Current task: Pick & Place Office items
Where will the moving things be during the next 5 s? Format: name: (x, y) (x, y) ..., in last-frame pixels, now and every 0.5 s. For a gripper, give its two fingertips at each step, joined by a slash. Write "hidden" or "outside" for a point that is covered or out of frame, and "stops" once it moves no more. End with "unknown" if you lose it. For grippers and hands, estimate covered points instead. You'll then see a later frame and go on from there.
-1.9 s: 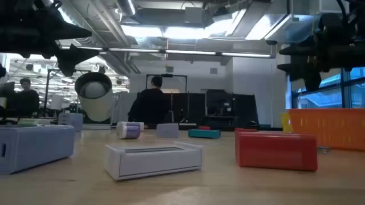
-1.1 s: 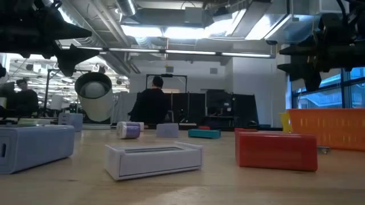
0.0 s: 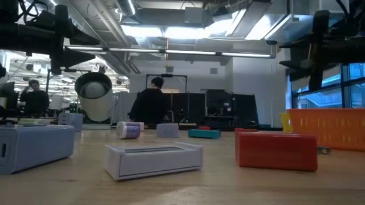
small red box: (246, 132) (246, 132) (246, 132) (246, 132) (246, 132) (246, 132) (246, 132) (246, 132) (248, 132) (250, 132) (259, 94)
robot's left gripper: (96, 57)/(100, 45) (96, 58)/(100, 45) (92, 61)/(98, 47) (91, 60)/(97, 47) (91, 60)/(97, 47) (91, 60)/(97, 47) (90, 62)/(97, 50) (90, 62)/(97, 50) (90, 62)/(97, 50) (90, 64)/(97, 53) (93, 63)/(99, 51)
robot's right gripper: (279, 48)/(280, 63) (282, 52)/(284, 66) (282, 52)/(285, 66) (276, 36)/(281, 47) (246, 66)/(254, 73) (229, 104)/(243, 106) (230, 126)/(248, 127) (231, 133)/(248, 132) (234, 133)/(245, 133) (237, 131)/(246, 131) (228, 80)/(235, 84)

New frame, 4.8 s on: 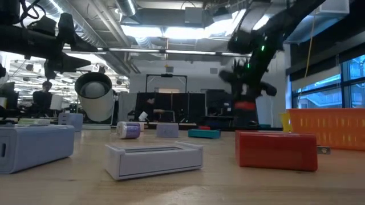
small red box: (245, 105) (279, 77) (315, 77) hidden hidden hidden hidden hidden hidden hidden hidden
robot's right gripper: (231, 104)/(239, 107) (237, 54)/(243, 61) (295, 82)/(303, 85) (312, 122)/(323, 122) (306, 124)/(320, 124) (291, 110)/(307, 112) (249, 52)/(261, 56) (227, 66)/(238, 72) (205, 95)/(217, 100) (195, 112)/(207, 117) (197, 118)/(209, 119)

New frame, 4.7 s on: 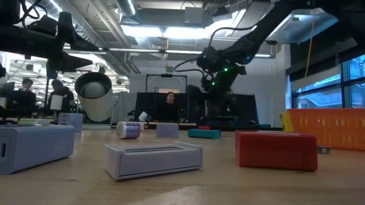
flat red stick: (205, 129) (205, 129) (205, 129) (205, 129) (211, 129) (216, 130) (217, 130) (217, 130) (217, 130) (220, 119) (229, 84)
robot's right gripper: (196, 117)/(207, 119) (199, 121)/(214, 122) (200, 125)/(215, 127) (202, 126)/(217, 127) (208, 127)/(222, 128) (217, 124)/(232, 124) (208, 118)/(223, 118) (211, 135)/(226, 135) (215, 135)/(224, 135) (217, 123)/(224, 123) (228, 86)/(234, 86)

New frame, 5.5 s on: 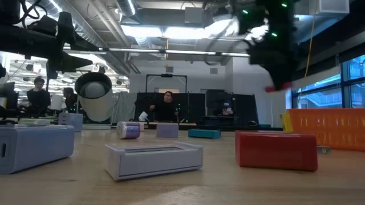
robot's right gripper: (279, 91)/(286, 88) (304, 118)/(313, 115) (294, 124)/(307, 123) (277, 113)/(295, 113) (231, 84)/(238, 88) (212, 118)/(223, 119) (214, 129)/(225, 127) (199, 114)/(209, 115) (205, 121)/(204, 118) (204, 131)/(205, 129) (206, 137)/(208, 136)

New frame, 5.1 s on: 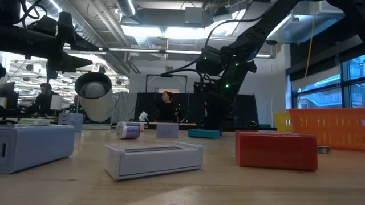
dark blue box: (213, 132) (215, 114) (217, 64) (222, 23) hidden (256, 22) (293, 61) hidden hidden hidden hidden
robot's right gripper: (206, 137)/(208, 136) (204, 117)/(209, 118) (207, 62)/(212, 65) (219, 9)/(222, 17) outside (250, 21)/(252, 28) (292, 80)/(295, 82) (319, 121)/(327, 120) (292, 102)/(308, 104) (236, 74)/(245, 81) (206, 118)/(214, 120)

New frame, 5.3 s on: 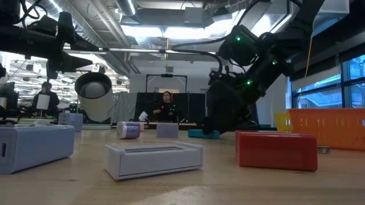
flat teal box: (204, 134) (204, 134) (180, 96) (170, 45) (175, 25) (223, 51) (274, 82) (299, 102) hidden hidden hidden
robot's right gripper: (204, 133)/(213, 136) (207, 138)/(213, 137) (184, 105)/(191, 108) (167, 37)/(174, 42) (174, 24)/(181, 30) (213, 56)/(221, 60) (277, 77)/(284, 76) (312, 116)/(319, 113) (302, 119)/(311, 115) (264, 94)/(278, 93) (217, 77)/(232, 83)

